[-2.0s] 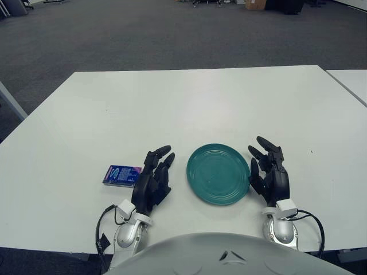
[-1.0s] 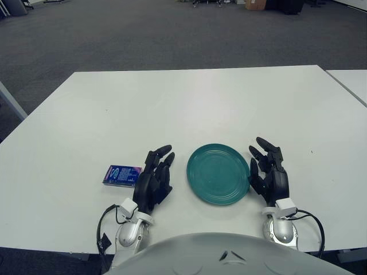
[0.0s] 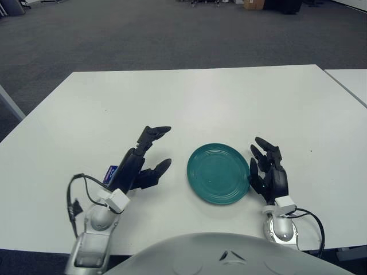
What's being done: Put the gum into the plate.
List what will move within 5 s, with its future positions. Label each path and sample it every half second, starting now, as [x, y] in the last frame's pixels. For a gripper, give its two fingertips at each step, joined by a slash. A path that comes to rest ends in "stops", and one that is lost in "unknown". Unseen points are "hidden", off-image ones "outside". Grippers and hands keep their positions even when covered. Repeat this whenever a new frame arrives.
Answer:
left gripper: [170, 160]/[170, 128] [162, 165]/[168, 128] [142, 172]/[155, 138] [123, 179]/[142, 148] [118, 186]/[142, 150] [115, 192]/[141, 154] [115, 192]/[140, 157] [115, 192]/[140, 160] [116, 190]/[138, 164] [117, 184]/[133, 166] [119, 182]/[136, 164]
right gripper: [252, 159]/[256, 138] [248, 160]/[251, 139] [248, 160]/[250, 139] [247, 161]/[249, 140] stops

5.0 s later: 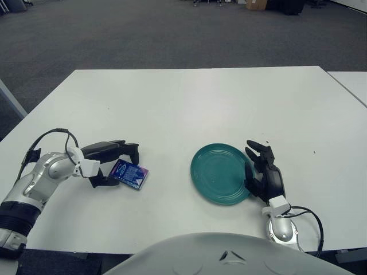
blue gum pack: [128, 175] [127, 179] [134, 168] [145, 165] [151, 163] [153, 160] [155, 158] stops
left gripper: [119, 182]/[136, 164] [117, 183]/[136, 168] [125, 170]/[144, 159] [138, 160]/[151, 153] [145, 155]/[156, 151] [149, 155]/[159, 152] [152, 154]/[163, 152] [160, 152]/[168, 146] [164, 149]/[171, 124] [164, 159]/[173, 123] [159, 169]/[174, 129]

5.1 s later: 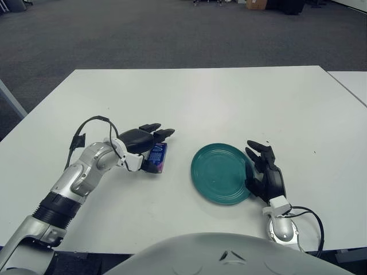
left gripper: [158, 171]/[174, 131] [153, 178]/[171, 139] [153, 174]/[170, 137] [151, 171]/[166, 133] [150, 171]/[164, 135] [150, 172]/[163, 139] [148, 173]/[162, 142] [144, 176]/[162, 144] [141, 177]/[163, 145] [146, 175]/[167, 142] [152, 170]/[171, 137]

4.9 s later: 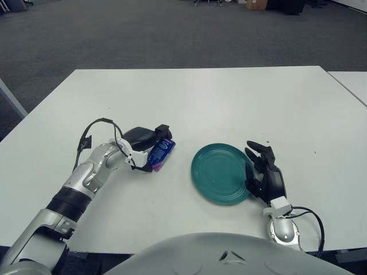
blue gum pack: [161, 154] [162, 152] [165, 149] [173, 141] [182, 132] [193, 141] [204, 157] [209, 163] [207, 161] [214, 164] [218, 163]
left gripper: [151, 170]/[171, 137] [154, 168]/[172, 135] [158, 165]/[175, 132] [167, 159]/[183, 123] [176, 152]/[192, 112] [185, 161]/[205, 120] [193, 172]/[219, 136] [195, 176]/[227, 147] [195, 175]/[225, 146] [204, 180]/[228, 146] [212, 179]/[234, 138]

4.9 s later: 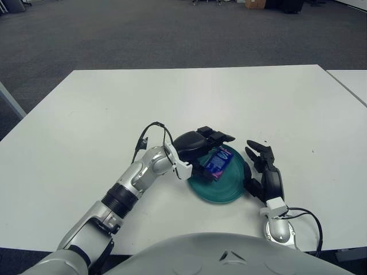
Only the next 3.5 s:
left gripper: [213, 178]/[235, 139] [211, 181]/[234, 136] [211, 163]/[220, 119] [175, 134]/[176, 118] [162, 140]/[169, 129] [160, 146]/[171, 136] [160, 150]/[172, 142] [159, 154]/[171, 146]
right gripper: [245, 162]/[247, 141] [245, 162]/[247, 141] [244, 162]/[246, 140] [245, 162]/[247, 141] [247, 162]/[249, 141] [251, 161]/[254, 139] [258, 158]/[260, 138] [262, 157]/[264, 139]

